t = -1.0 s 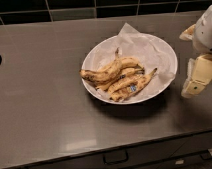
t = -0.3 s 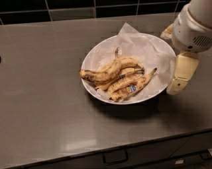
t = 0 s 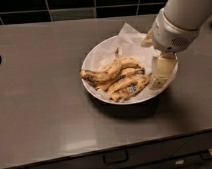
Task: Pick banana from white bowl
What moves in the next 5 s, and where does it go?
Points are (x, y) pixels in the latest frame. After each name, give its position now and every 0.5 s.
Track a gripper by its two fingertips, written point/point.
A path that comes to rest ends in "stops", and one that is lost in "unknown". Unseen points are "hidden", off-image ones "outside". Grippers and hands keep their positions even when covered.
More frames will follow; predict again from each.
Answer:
robot gripper: (143, 45)/(153, 88) (127, 51)/(136, 81) (122, 49)/(129, 77) (116, 48)/(124, 76) (111, 49)/(119, 78) (108, 53)/(115, 82) (107, 57)/(114, 86) (106, 60)/(114, 88) (107, 63)/(113, 84) (108, 68)/(112, 84) (108, 69)/(112, 84)

